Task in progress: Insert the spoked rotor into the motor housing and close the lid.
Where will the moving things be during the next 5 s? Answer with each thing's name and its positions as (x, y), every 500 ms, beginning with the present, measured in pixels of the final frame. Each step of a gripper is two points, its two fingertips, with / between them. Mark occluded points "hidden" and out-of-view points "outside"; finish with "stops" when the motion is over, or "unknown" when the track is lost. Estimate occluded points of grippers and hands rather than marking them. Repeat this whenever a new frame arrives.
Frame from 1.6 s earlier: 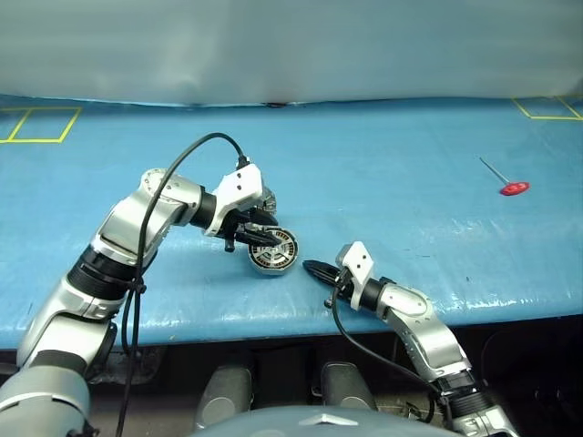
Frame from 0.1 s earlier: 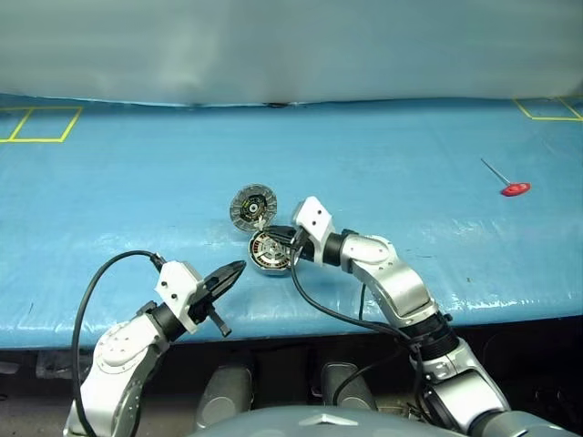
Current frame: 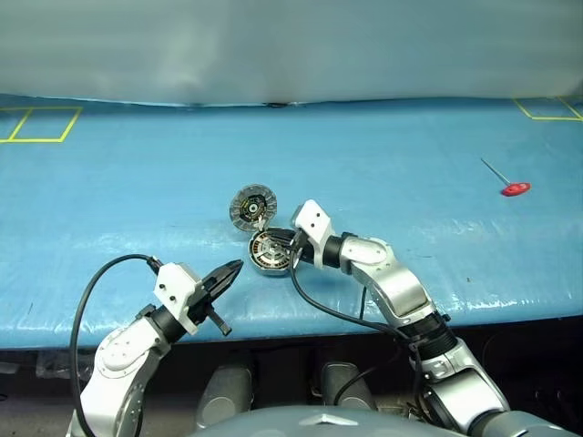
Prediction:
left gripper: (240, 259)/(243, 262) (243, 264)/(245, 267) (244, 266)/(247, 268) (244, 265)/(246, 268) (243, 264)/(246, 267) (228, 263)/(230, 266) (201, 247)/(203, 249) (187, 214)/(190, 217) (201, 193)/(203, 195) (233, 194)/(235, 197) (248, 196)/(249, 199)
right gripper: (266, 234)/(268, 230) (266, 240)/(268, 236) (268, 244)/(269, 240) (276, 247)/(276, 243) (284, 250)/(283, 247) (290, 250)/(290, 247) (299, 249)/(300, 246) (298, 247)/(300, 245) (303, 250)/(304, 247) (312, 255)/(314, 252) (316, 257)/(318, 255)

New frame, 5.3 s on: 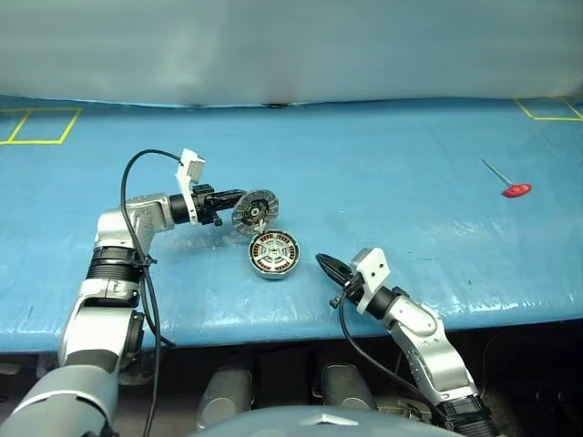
round silver motor lid: (255, 212) (266, 223) (271, 238) (273, 246) (274, 251) (273, 248) (276, 248) (274, 248) (273, 249) (272, 250) (266, 255)
left gripper: (251, 192)/(251, 195) (271, 209)/(271, 212) (278, 224)/(278, 227) (285, 236)/(285, 239) (288, 241)/(288, 244) (280, 224)/(280, 227) (249, 248)/(257, 254) (240, 267)/(257, 280) (246, 273)/(263, 288) stops
right gripper: (315, 256)/(318, 253) (315, 256)/(318, 253) (318, 258)/(320, 255) (318, 258)/(320, 255) (317, 254)/(320, 251) (319, 237)/(322, 234) (295, 210)/(312, 199) (252, 245)/(277, 217) (260, 253)/(279, 226) (260, 254)/(277, 229) (250, 261)/(269, 235)

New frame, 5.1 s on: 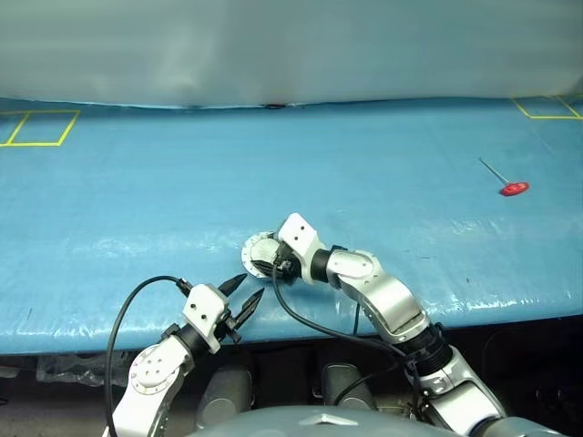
left gripper: (248, 273)/(265, 288) (242, 276)/(260, 289) (237, 278)/(255, 290) (237, 281)/(255, 293) (238, 282)/(257, 294) (240, 282)/(258, 294) (241, 281)/(259, 293) (241, 282)/(259, 294) (243, 283)/(260, 294) (245, 283)/(262, 295) (230, 269)/(247, 279)
right gripper: (251, 261)/(270, 235) (251, 264)/(266, 236) (251, 265)/(263, 236) (253, 263)/(262, 233) (253, 265)/(262, 235) (253, 264)/(261, 235) stops

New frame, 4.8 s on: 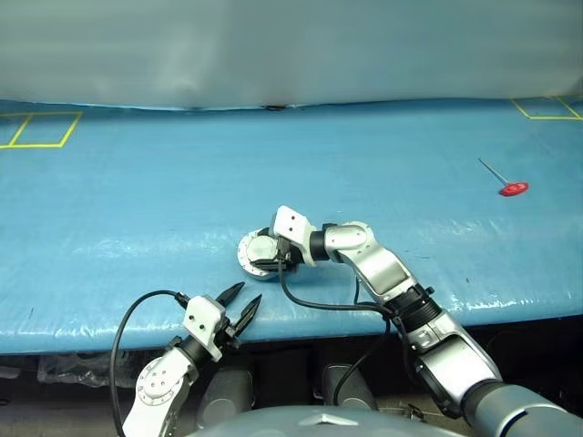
round motor housing: (262, 256) (262, 256) (261, 256) (261, 256) (262, 256) (263, 256) (264, 257) (268, 258) (273, 260) stops
round silver motor lid: (262, 252) (262, 252) (261, 252) (261, 252) (262, 252) (263, 253) (264, 253) (268, 254) (273, 255) stops
left gripper: (245, 282)/(262, 294) (207, 249)/(224, 258) (228, 232)/(242, 236) (229, 235)/(235, 237) (237, 237)/(242, 240) (240, 240)/(246, 243) (243, 243)/(249, 245) (249, 242)/(254, 245) (254, 242)/(260, 245) stops
right gripper: (250, 262)/(258, 233) (250, 262)/(258, 233) (248, 262)/(256, 233) (248, 262)/(256, 233) (248, 262)/(256, 233) (249, 263)/(257, 234) (249, 263)/(258, 234) (253, 266)/(263, 233) (277, 277)/(288, 243) (294, 285)/(308, 261) (288, 270)/(299, 264)

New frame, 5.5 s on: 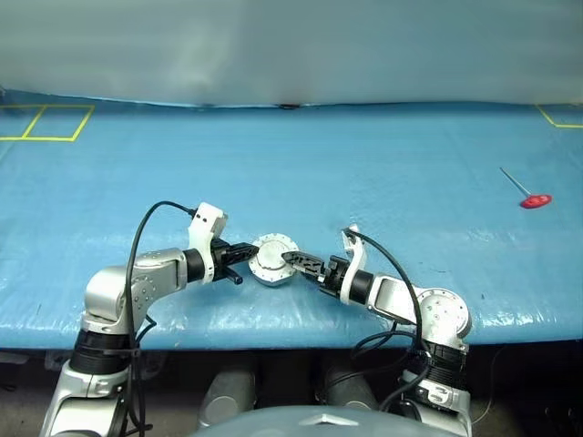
round motor housing: (273, 261) (273, 262) (272, 262) (271, 263) (270, 265) (269, 266) (267, 260) (267, 230) (248, 224) (227, 251) (220, 261)
round silver motor lid: (273, 257) (273, 257) (272, 258) (271, 259) (270, 260) (269, 261) (267, 256) (266, 226) (248, 220) (226, 248) (219, 259)
left gripper: (254, 245)/(260, 249) (254, 247)/(259, 249) (253, 247)/(259, 250) (252, 248)/(257, 251) (250, 249)/(255, 252) (249, 249)/(253, 252) (226, 235)/(228, 234) (214, 238)/(214, 246) (216, 238)/(225, 256) (220, 235)/(225, 261) (225, 241)/(224, 261)
right gripper: (281, 255)/(291, 268) (280, 255)/(290, 270) (279, 254)/(290, 272) (279, 256)/(289, 273) (281, 262)/(288, 274) (281, 265)/(287, 274) (282, 258)/(287, 268) (282, 229)/(286, 239) (265, 223)/(270, 234) (245, 249)/(252, 260) (240, 258)/(247, 269)

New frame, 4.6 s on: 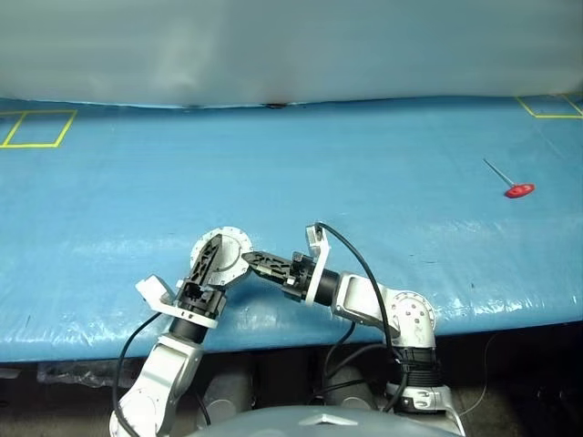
round motor housing: (222, 259) (220, 262) (213, 251) (201, 218) (193, 196) (192, 188) (188, 191) (189, 193) stops
round silver motor lid: (221, 255) (219, 259) (213, 248) (200, 214) (193, 193) (191, 185) (187, 187) stops
left gripper: (220, 234)/(225, 262) (226, 242)/(224, 260) (221, 231)/(219, 249) (208, 199)/(208, 216) (201, 178)/(200, 196) (200, 167)/(198, 188) (193, 180)/(201, 202) (187, 208)/(211, 224) (182, 236)/(220, 246) (188, 248)/(228, 258) (191, 259)/(230, 271)
right gripper: (241, 256)/(249, 267) (240, 259)/(247, 269) (253, 250)/(268, 251) (261, 265)/(287, 243) (263, 269)/(290, 241) (264, 272)/(291, 244) (270, 272)/(297, 244) (280, 267)/(309, 243) (290, 263)/(320, 242) (297, 262)/(328, 241) (296, 264)/(327, 243)

